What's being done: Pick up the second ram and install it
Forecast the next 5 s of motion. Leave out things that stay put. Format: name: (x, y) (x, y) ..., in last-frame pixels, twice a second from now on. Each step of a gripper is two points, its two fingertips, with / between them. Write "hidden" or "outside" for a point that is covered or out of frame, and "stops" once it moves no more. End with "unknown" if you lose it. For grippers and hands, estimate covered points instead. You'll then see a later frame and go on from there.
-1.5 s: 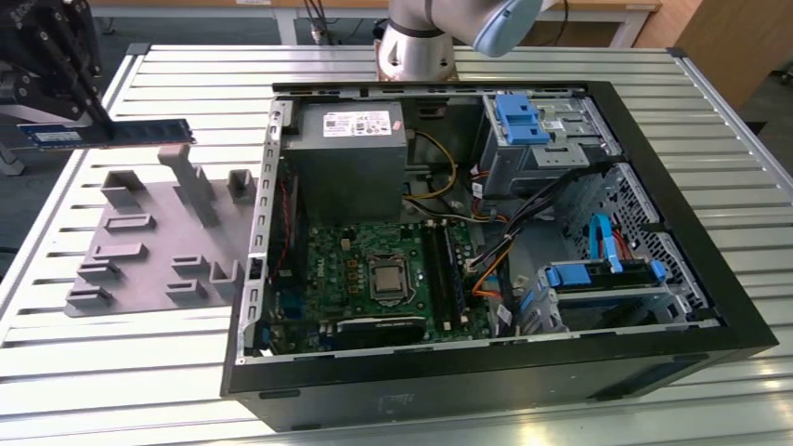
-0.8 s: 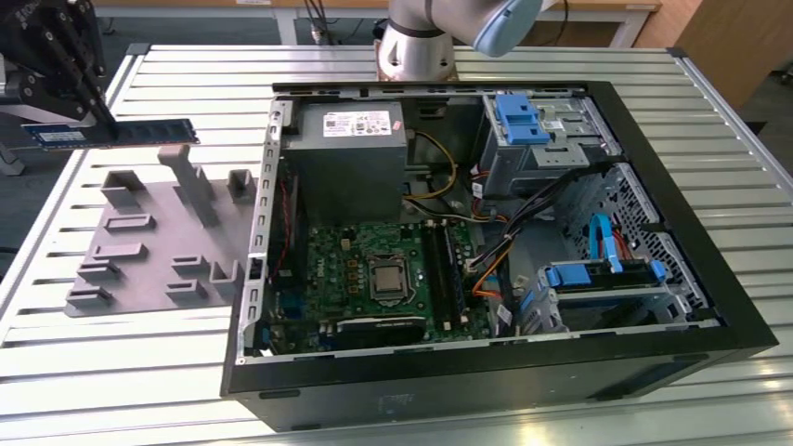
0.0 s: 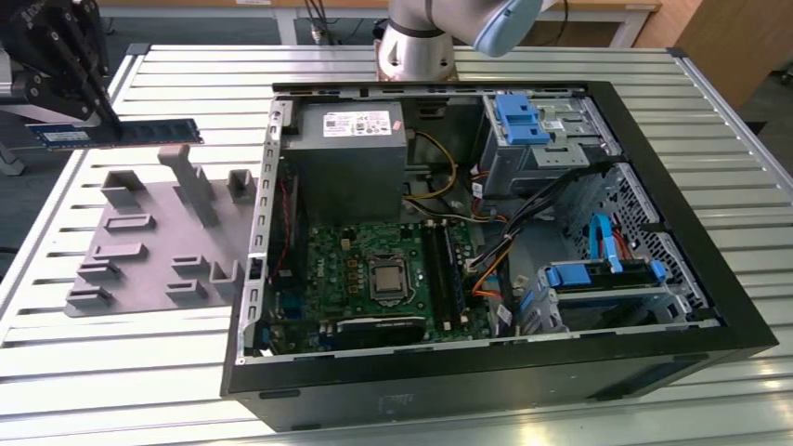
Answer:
blue RAM stick: (115, 134) (118, 134) (121, 134) (124, 134) (127, 134) (132, 133) (140, 133) (156, 133) (173, 132) (190, 132) (207, 132)
gripper: (118, 143)/(116, 146) (120, 142)/(119, 146) (123, 142)/(122, 146) (126, 142)/(124, 146) (129, 142)/(128, 145) (134, 142)/(133, 145) (139, 142)/(138, 145) (155, 142)/(154, 145) (173, 142)/(173, 145) (191, 141)/(190, 145) (206, 141)/(205, 144)

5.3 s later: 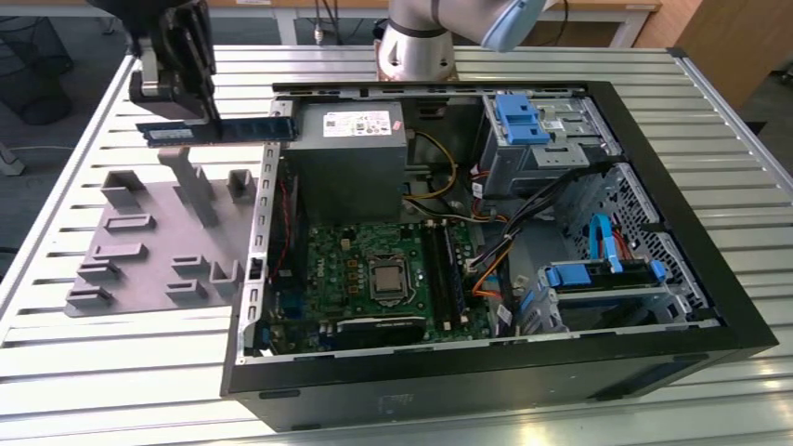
blue RAM stick: (217, 131) (233, 131) (249, 130) (268, 130) (284, 130) (302, 130) (320, 130) (338, 130) (356, 129) (373, 129) (396, 128)
gripper: (216, 141)/(215, 144) (232, 141)/(231, 144) (247, 141)/(247, 144) (263, 140)/(263, 143) (280, 140)/(280, 143) (297, 140)/(297, 143) (316, 140)/(316, 143) (333, 139)/(333, 142) (350, 139)/(350, 142) (368, 139)/(369, 142) (388, 138)/(388, 141)

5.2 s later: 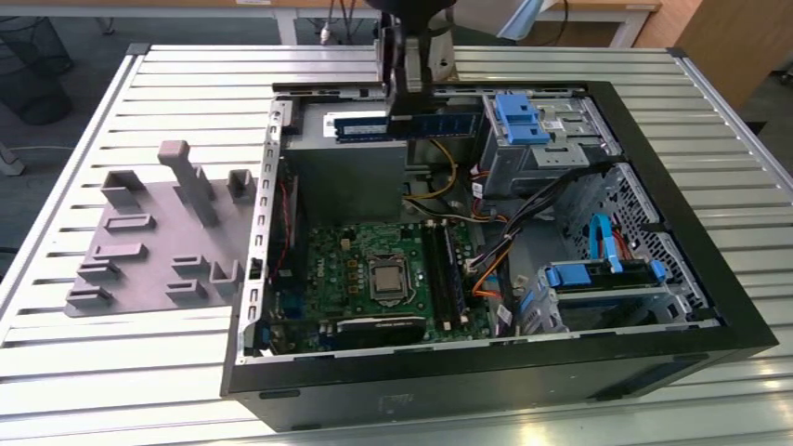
blue RAM stick: (405, 128) (421, 128) (430, 128) stops
gripper: (395, 138)/(396, 141) (414, 138)/(415, 141) (424, 139)/(425, 142) stops

